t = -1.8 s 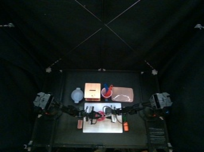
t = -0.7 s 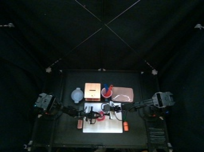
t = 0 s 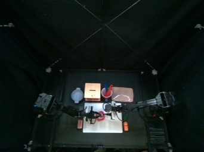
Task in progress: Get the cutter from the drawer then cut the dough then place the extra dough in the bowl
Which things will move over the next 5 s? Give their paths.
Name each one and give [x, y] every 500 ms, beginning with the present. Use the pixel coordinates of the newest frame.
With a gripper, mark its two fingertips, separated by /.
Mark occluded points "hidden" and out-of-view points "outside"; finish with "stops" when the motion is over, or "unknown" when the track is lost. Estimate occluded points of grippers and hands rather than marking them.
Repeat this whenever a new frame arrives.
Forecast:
dark red dough cutter: [101, 116] [101, 116] [101, 116] [100, 115] [100, 115] [105, 115] [110, 116] [116, 116] [115, 117] stops
left gripper: [100, 115]/[100, 116] [100, 115]/[100, 116] [100, 115]/[100, 116] [99, 114]/[99, 116] [98, 114]/[98, 116] [98, 113]/[98, 116] [98, 113]/[97, 116] stops
right gripper: [105, 113]/[105, 115] [102, 115]/[102, 116] [101, 115]/[102, 117] [101, 116]/[101, 117] [101, 115]/[101, 116] [105, 115]/[105, 116] [110, 115]/[110, 116] [115, 115]/[115, 116] [114, 116]/[115, 117] [113, 116]/[113, 118] [109, 115]/[110, 117]

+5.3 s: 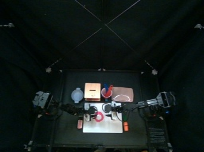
pink dough: [99, 117] [99, 117] [99, 117] [99, 117] [91, 106] [82, 96] [78, 92] [77, 94] stops
left gripper: [97, 112]/[97, 116] [98, 113]/[97, 116] [98, 113]/[98, 116] [98, 114]/[98, 115] [89, 104]/[89, 105] [81, 94]/[81, 95] [76, 91]/[77, 92] stops

